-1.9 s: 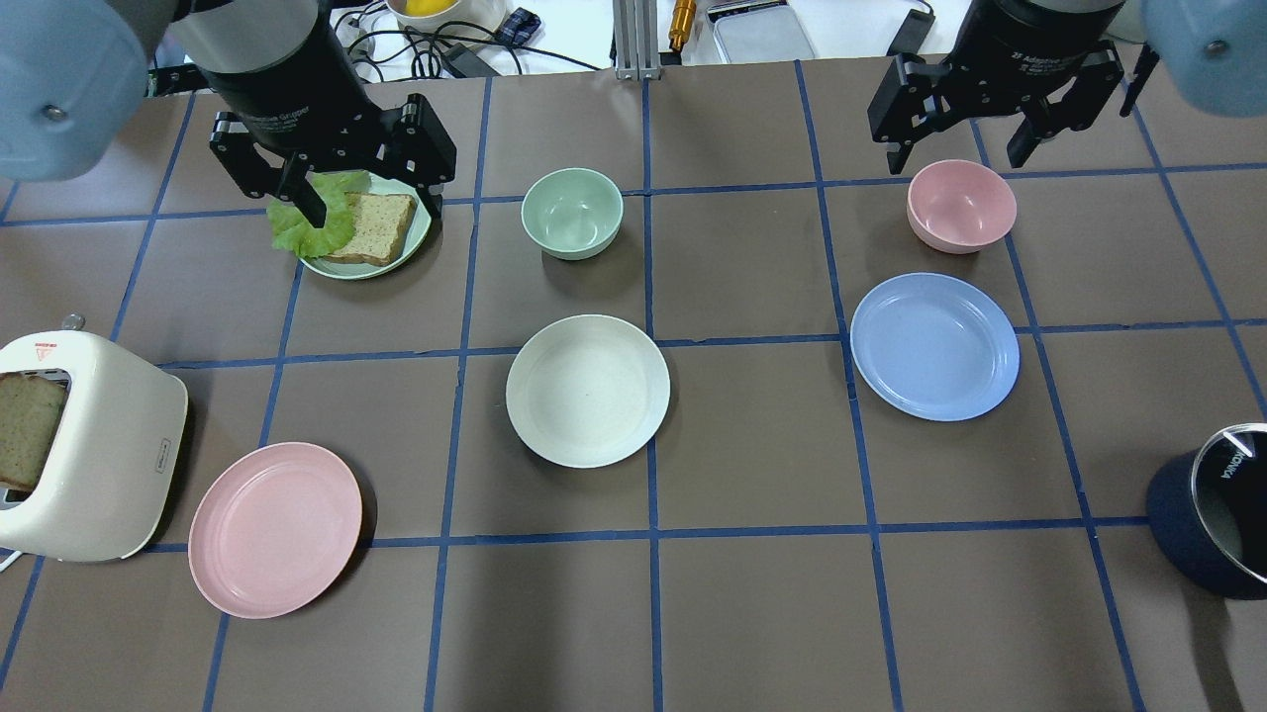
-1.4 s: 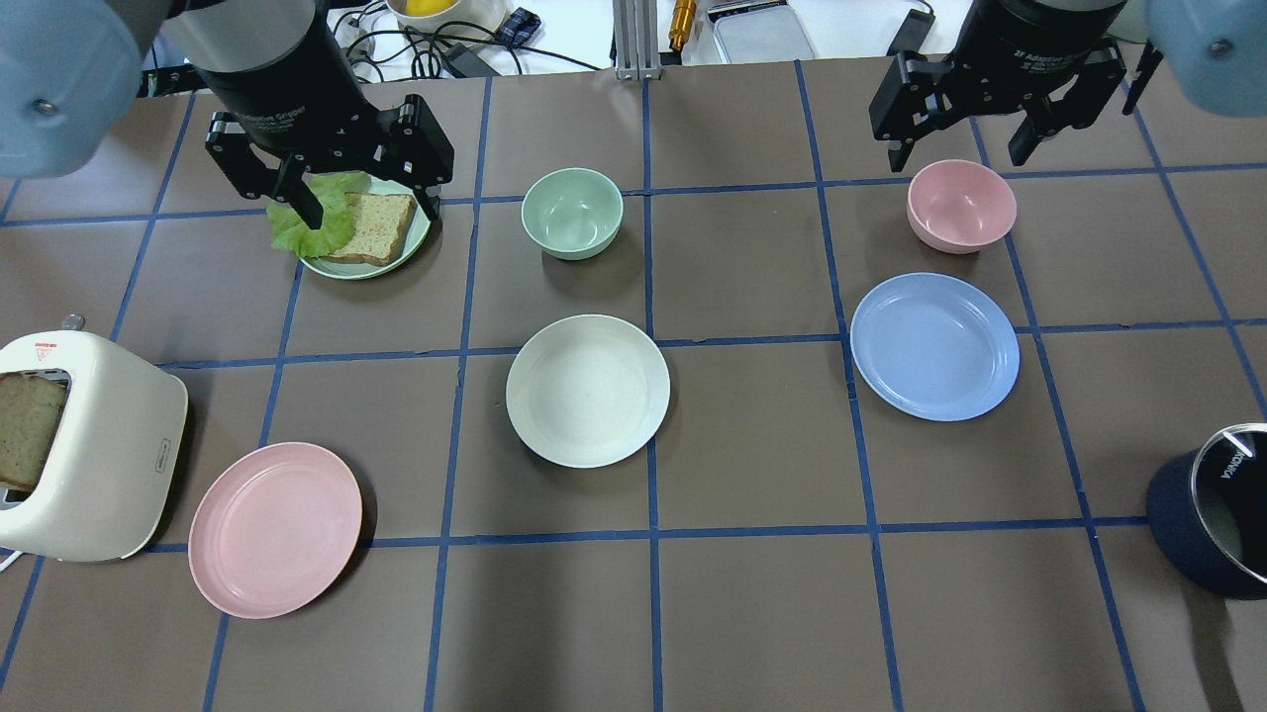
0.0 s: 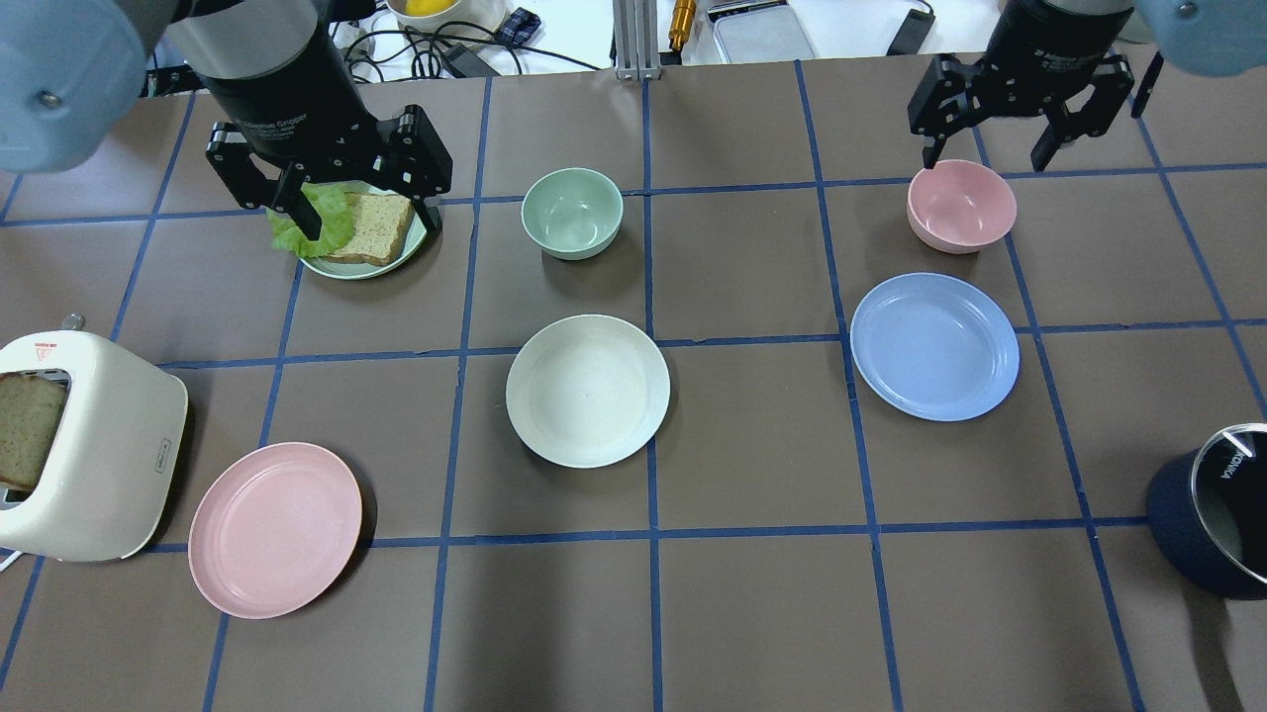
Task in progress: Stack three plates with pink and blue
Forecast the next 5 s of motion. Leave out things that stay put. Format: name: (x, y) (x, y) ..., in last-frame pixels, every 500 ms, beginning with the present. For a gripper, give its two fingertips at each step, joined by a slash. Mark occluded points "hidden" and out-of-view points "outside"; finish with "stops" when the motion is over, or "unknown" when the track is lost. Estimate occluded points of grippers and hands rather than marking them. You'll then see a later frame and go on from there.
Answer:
pink plate: (275, 528) (275, 528) (275, 528) (275, 528) (275, 528) (275, 528) (275, 528) (276, 525) (278, 519) (278, 514) (282, 501)
blue plate: (934, 346) (934, 346) (934, 346) (934, 346) (934, 346) (934, 346) (934, 346) (916, 344) (900, 343) stops
robot's left gripper: (322, 231)/(429, 223) (321, 232)/(427, 222) (319, 234)/(426, 224) (312, 239)/(420, 231) (320, 298)/(424, 290) (343, 401)/(433, 394) (339, 470)/(421, 466) (334, 512)/(410, 510) (343, 525)/(409, 525) (359, 524)/(369, 524) (362, 491)/(369, 491)
robot's right gripper: (930, 163)/(1030, 165) (967, 222)/(1056, 230) (964, 279)/(1045, 283) (973, 315)/(1050, 320) (969, 318)/(1045, 323) (962, 330)/(1035, 336) (958, 337)/(1029, 343) (966, 350)/(993, 353) (974, 349)/(978, 350) stops

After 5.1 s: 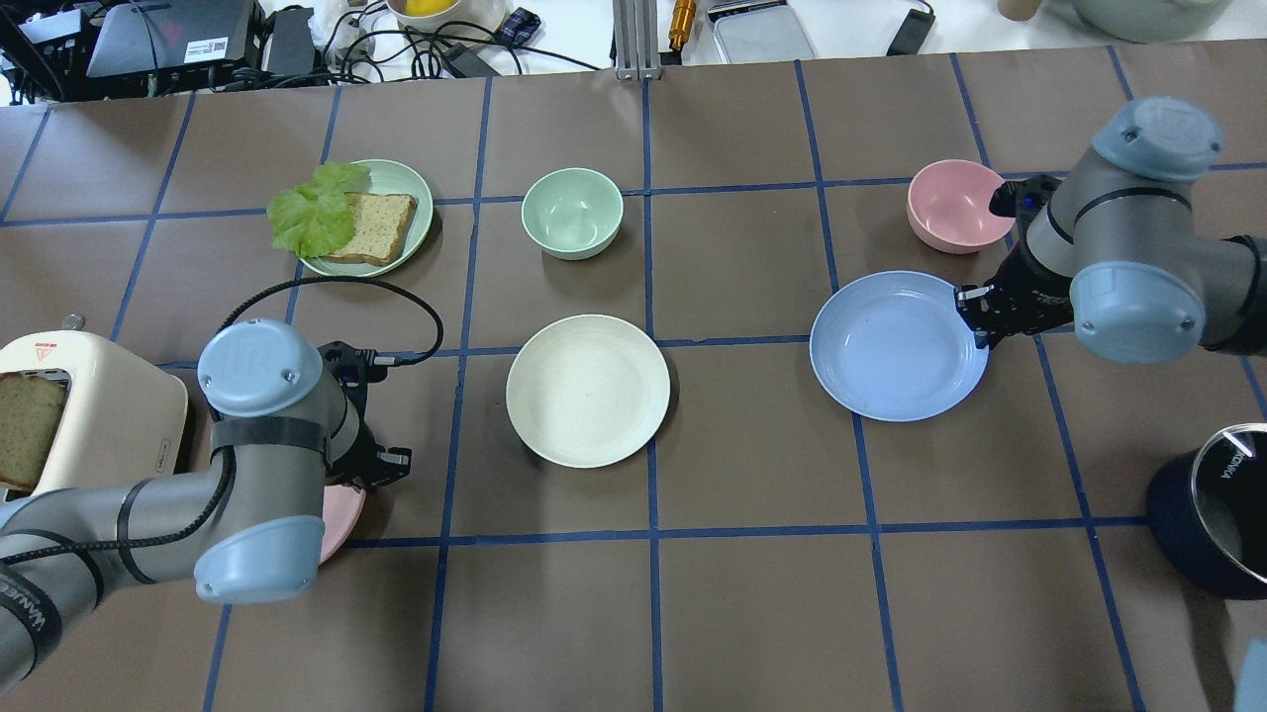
pink plate: (285, 492) (358, 411) (471, 366) (548, 370) (567, 380) (581, 386) stops
blue plate: (899, 344) (901, 314) (903, 299) (905, 302) (906, 304) (908, 303) (881, 301) (757, 305) (659, 327) (613, 336) (596, 345)
robot's left gripper: (370, 470)/(376, 470) (433, 382)/(437, 382) (546, 331)/(550, 331) (619, 336)/(623, 336) (638, 353)/(643, 353) (618, 337)/(669, 330) (529, 311)/(613, 307) (445, 274)/(538, 267) (397, 254)/(496, 241) (389, 249)/(488, 235) (383, 244)/(482, 229)
robot's right gripper: (980, 339)/(984, 339) (986, 310)/(989, 311) (990, 299)/(994, 300) (991, 302)/(995, 303) (993, 305)/(996, 306) (996, 302)/(1000, 303) (963, 306)/(967, 307) (846, 320)/(850, 321) (732, 350)/(736, 351) (687, 357)/(690, 358) (666, 358)/(669, 359)

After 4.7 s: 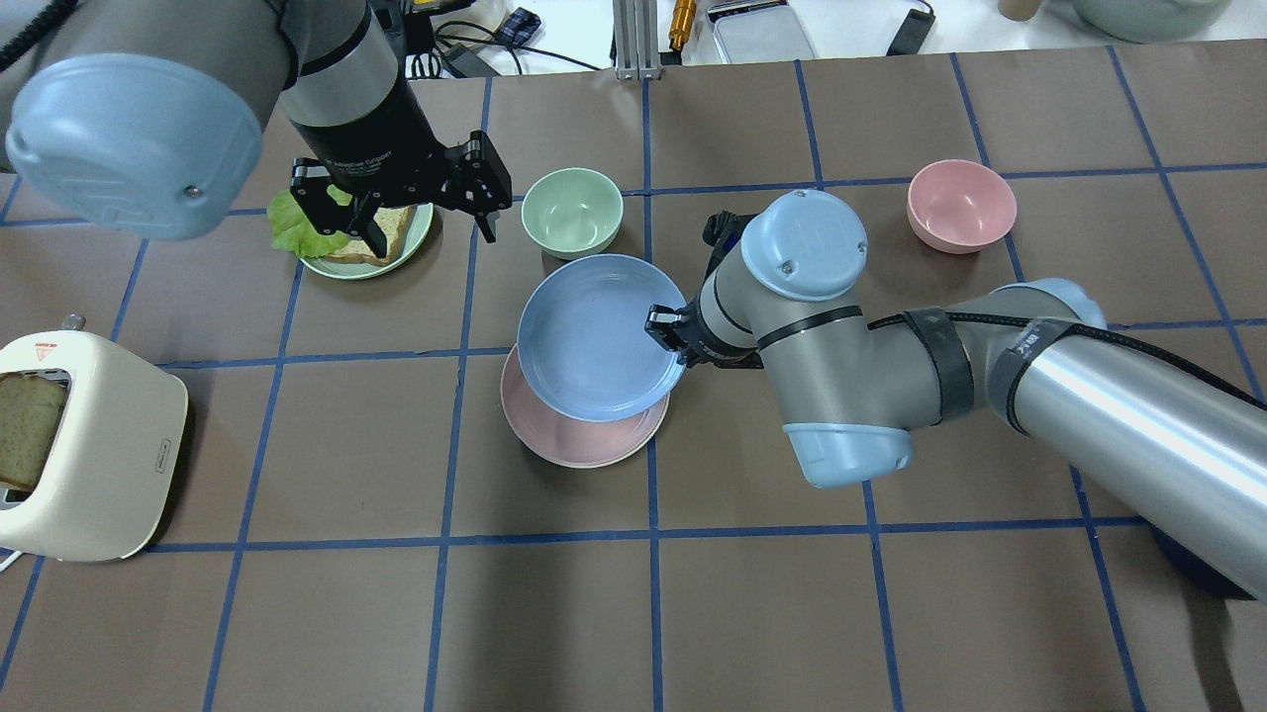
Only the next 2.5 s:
blue plate: (602, 336) (591, 353) (584, 365) (585, 375) (586, 386) (586, 386)
robot's right gripper: (679, 357)/(682, 358) (659, 365)/(663, 366) (662, 385)/(666, 386) (654, 371)/(686, 382) (701, 296)/(772, 310) (796, 225)/(879, 230)

